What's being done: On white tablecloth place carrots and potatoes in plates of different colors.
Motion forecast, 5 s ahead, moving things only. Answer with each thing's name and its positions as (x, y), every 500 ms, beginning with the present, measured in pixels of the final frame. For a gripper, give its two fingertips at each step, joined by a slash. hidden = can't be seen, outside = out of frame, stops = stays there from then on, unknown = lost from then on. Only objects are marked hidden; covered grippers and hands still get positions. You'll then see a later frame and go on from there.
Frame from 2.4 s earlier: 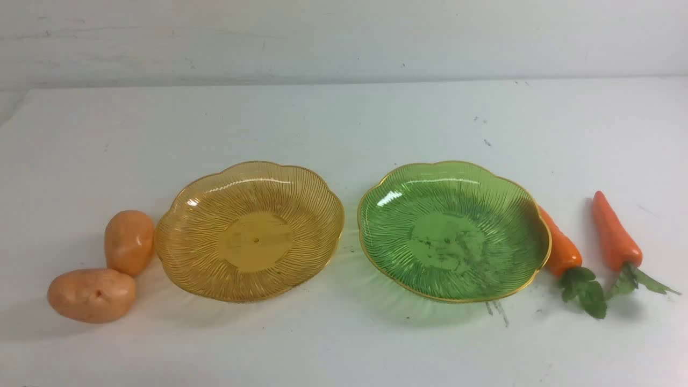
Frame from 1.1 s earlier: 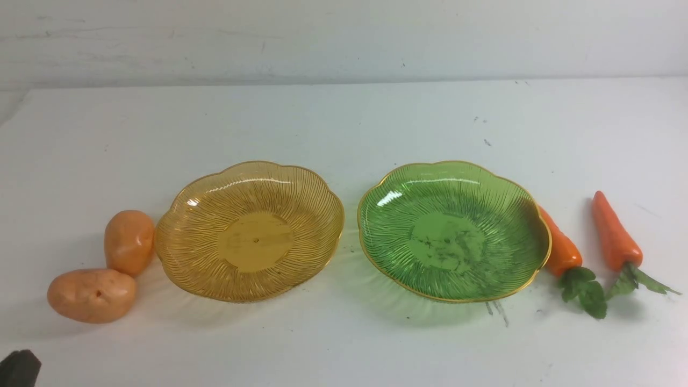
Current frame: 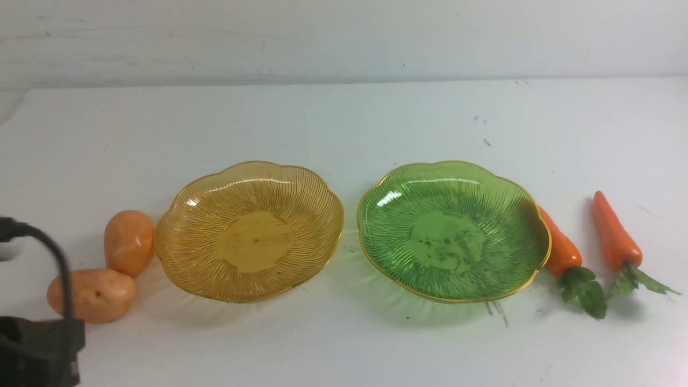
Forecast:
carrot with green leaves: (565, 258) (565, 258) (565, 258) (564, 256) (570, 238) (547, 218) (464, 234) (455, 238) stops
carrot with green leaves: (621, 245) (621, 245) (621, 245) (621, 245) (625, 246) (627, 248) (621, 245) (619, 245) (619, 243) (571, 196) (490, 232)
left gripper: (15, 349)/(30, 349) (24, 368)/(41, 368) (26, 372)/(43, 372) (24, 373)/(42, 373) (24, 374)/(41, 374) (24, 374)/(41, 374) (24, 374)/(41, 374) (18, 377)/(35, 377) (15, 378)/(32, 378) (15, 378)/(32, 378) (10, 359)/(26, 358)
right gripper: outside (634, 217)/(651, 243) (590, 241)/(647, 238) (563, 262)/(604, 256) (553, 258)/(586, 249) (537, 225)/(578, 217) (476, 204)/(529, 202) (569, 197)/(615, 200) (608, 220)/(644, 221) (553, 184)/(588, 186) (484, 197)/(527, 195)

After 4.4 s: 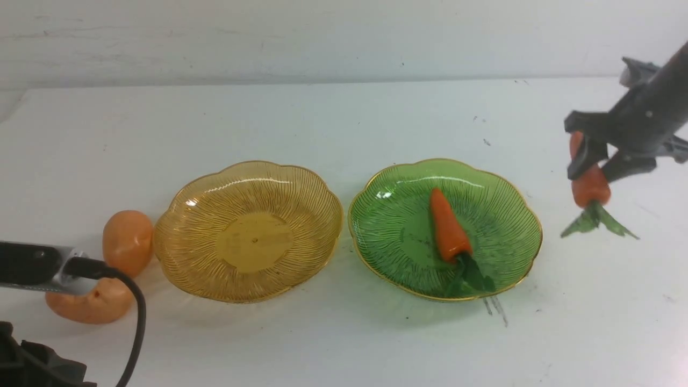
carrot with green leaves: (590, 187) (493, 233) (478, 229) stops
large potato: (91, 295) (91, 295) (91, 295) (91, 295) (91, 295) (90, 295) (60, 292) (108, 267) (176, 237) (218, 221) (220, 230)
left gripper: (15, 378)/(32, 378) (13, 376)/(30, 376) (0, 288)/(12, 286) (29, 286)/(43, 281) (40, 279)/(75, 260) (58, 318)/(114, 271) (33, 314)/(89, 283) (82, 285)/(135, 265) (149, 249)/(198, 240) (168, 221)/(206, 219) (115, 203)/(130, 203)
right gripper: (571, 177)/(605, 181) (480, 211)/(520, 210) (500, 142)/(554, 139) (647, 261)/(656, 288) (661, 275)/(671, 303) (661, 275)/(671, 303) (661, 275)/(671, 303) (655, 278)/(665, 306) (647, 281)/(657, 310) stops

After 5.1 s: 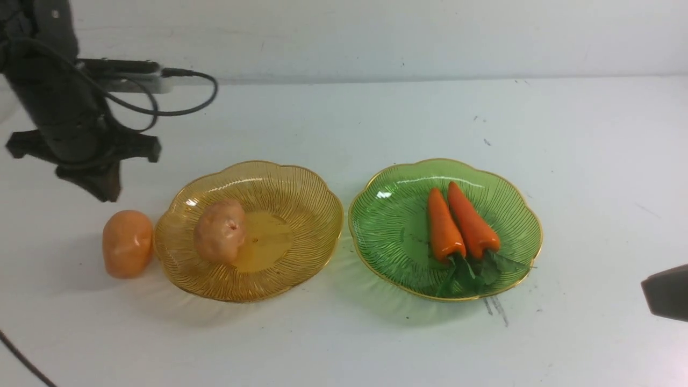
small potato: (129, 243) (125, 244) (121, 245) (142, 242) (200, 233) (258, 224) (294, 217) (295, 215) (296, 212) stops
left gripper: (104, 200)/(115, 200) (99, 219)/(123, 221) (93, 238)/(132, 241) (108, 240)/(154, 245) (154, 218)/(197, 224) (201, 195)/(241, 203) (229, 182)/(267, 190) outside outside outside outside
right gripper: (643, 283)/(652, 313) (641, 281)/(650, 311) (639, 279)/(648, 309) (638, 275)/(647, 305) (639, 269)/(648, 298) (640, 263)/(649, 292) (641, 259)/(649, 288) outside outside outside outside

